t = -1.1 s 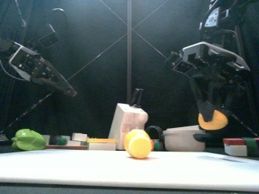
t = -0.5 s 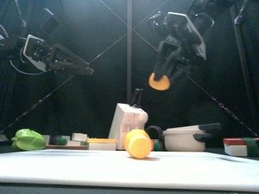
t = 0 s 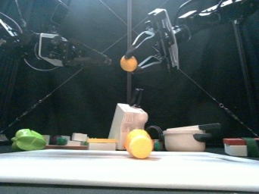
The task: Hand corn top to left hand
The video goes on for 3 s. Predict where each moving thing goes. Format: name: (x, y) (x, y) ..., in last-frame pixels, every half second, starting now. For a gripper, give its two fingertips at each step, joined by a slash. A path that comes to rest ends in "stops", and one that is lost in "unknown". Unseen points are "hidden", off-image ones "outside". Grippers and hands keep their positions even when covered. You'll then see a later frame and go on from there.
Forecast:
yellow toy corn top: (129, 63) (127, 65) (126, 64) (124, 64) stops
left gripper: (109, 62)/(111, 61) (118, 64)/(119, 62) (128, 66)/(126, 63) stops
right gripper: (125, 58)/(132, 72) (124, 60)/(130, 72) (122, 59)/(128, 72) (121, 58)/(127, 72) (121, 58)/(128, 72) (120, 57)/(128, 74) (117, 55)/(128, 78)

